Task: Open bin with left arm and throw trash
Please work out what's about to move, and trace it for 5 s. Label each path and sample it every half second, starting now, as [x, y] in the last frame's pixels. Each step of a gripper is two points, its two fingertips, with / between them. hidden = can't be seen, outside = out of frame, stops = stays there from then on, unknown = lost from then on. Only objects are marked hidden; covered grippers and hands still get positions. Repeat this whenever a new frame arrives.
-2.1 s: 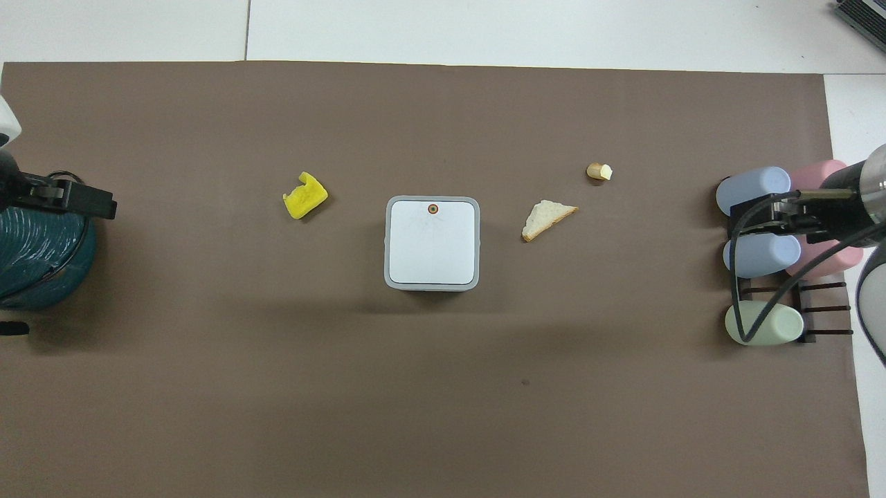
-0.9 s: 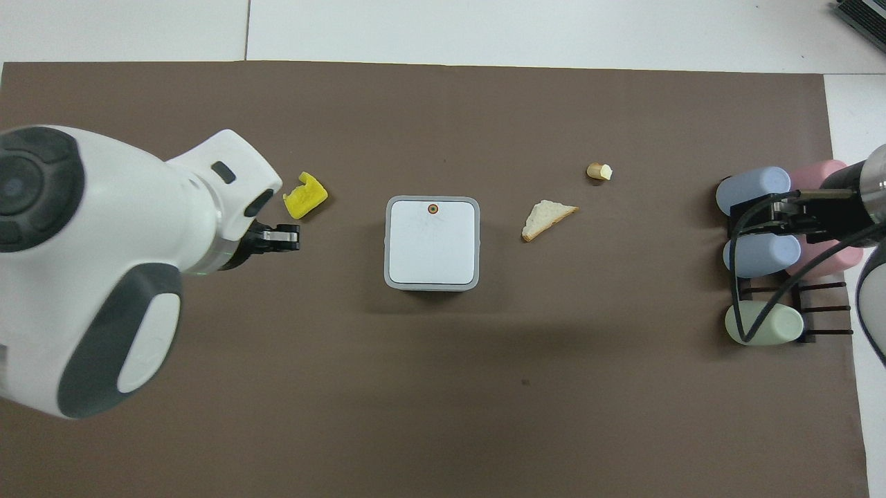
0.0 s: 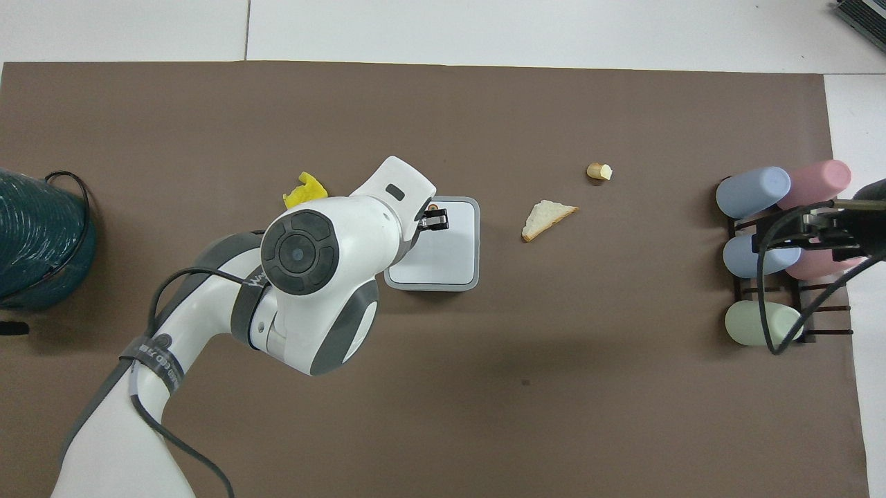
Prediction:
white bin lid: [432, 242] [432, 242] [432, 271] stops
yellow scrap: [305, 196] [305, 196] hidden [305, 196] [305, 196] [305, 196] [306, 201] [284, 188] [252, 166] [267, 172] [294, 173]
small cream food chunk: [598, 172] [598, 172] [598, 172] [598, 172] [598, 172] [588, 166] [585, 160] [552, 161] [480, 188] [438, 216] [439, 218]
robot's left gripper: [423, 216]/[417, 216] [432, 217]/[427, 218] [394, 177]/[387, 179] [349, 148]/[302, 162] [350, 176]/[301, 182] [341, 190]/[294, 185] [338, 206]/[295, 197] [308, 194]/[304, 193] [261, 165]/[259, 164] [272, 167]/[270, 167] [305, 169]/[303, 169]
robot's right gripper: [834, 251]/[758, 244] [783, 227]/[715, 222] [697, 196]/[643, 194] [649, 175]/[601, 174] [615, 173]/[581, 176] [591, 175]/[590, 175] [589, 165]/[587, 165] [561, 174]/[559, 173] [490, 190]/[488, 190] [450, 238]/[429, 235] [473, 239]/[416, 230]

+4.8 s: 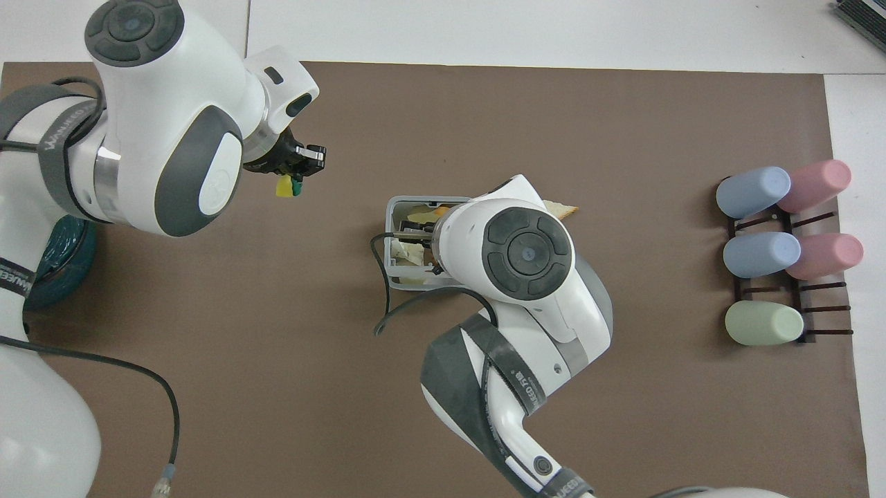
yellow scrap: [288, 176] [302, 169] [307, 165] [365, 166] [435, 224] [448, 271] stops
small cream food chunk: [440, 217] [438, 218] hidden [464, 242] stops
triangular bread piece: [547, 219] [547, 219] [547, 219] hidden [547, 219] [547, 219] [547, 219] [547, 219] [547, 219] [545, 217] [542, 196]
robot's left gripper: [298, 173]/[296, 172] [314, 162]/[312, 162] [316, 158]/[313, 159] [374, 157]/[372, 157] [435, 213]/[430, 213] [460, 227]/[408, 228] [344, 166]/[279, 172] [173, 159]/[99, 154] [166, 164]/[92, 157] [178, 175]/[104, 167] [196, 192]/[127, 185]
robot's right gripper: [465, 239]/[420, 233] [471, 239]/[413, 230] [461, 240]/[404, 231] [517, 207]/[458, 199] [627, 188]/[569, 179] [650, 203]/[603, 179] [602, 218]/[568, 185] [581, 230]/[560, 189] [574, 224]/[564, 198] [567, 208]/[566, 204] [571, 185]/[570, 182]

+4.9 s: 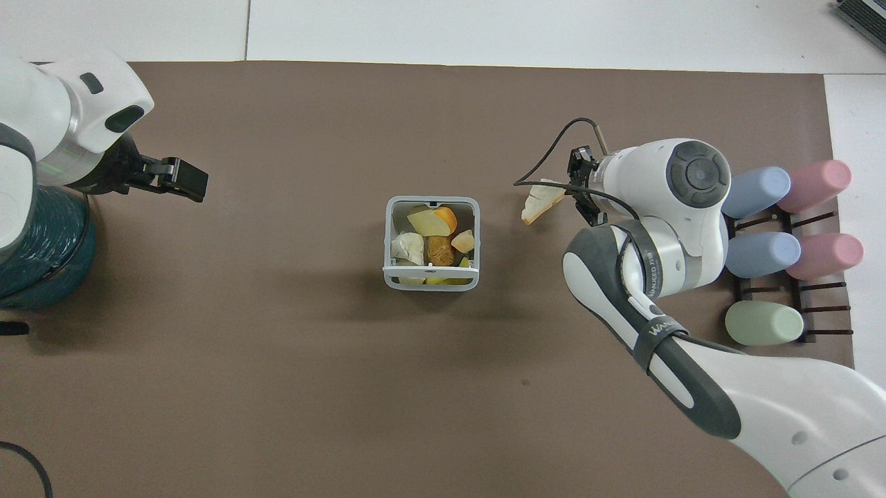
triangular bread piece: [545, 199] [519, 177] [444, 212] [425, 233] [442, 253] [448, 259] stops
robot's right gripper: [570, 189]/[569, 187] [548, 169]/[548, 166] [477, 199]/[476, 197] [453, 220]/[452, 215] [460, 232]/[453, 204] [492, 224]/[476, 169] [575, 219]/[537, 174] [733, 230]/[671, 207] [788, 221]/[717, 206] [818, 215]/[746, 207] [836, 221]/[763, 212]

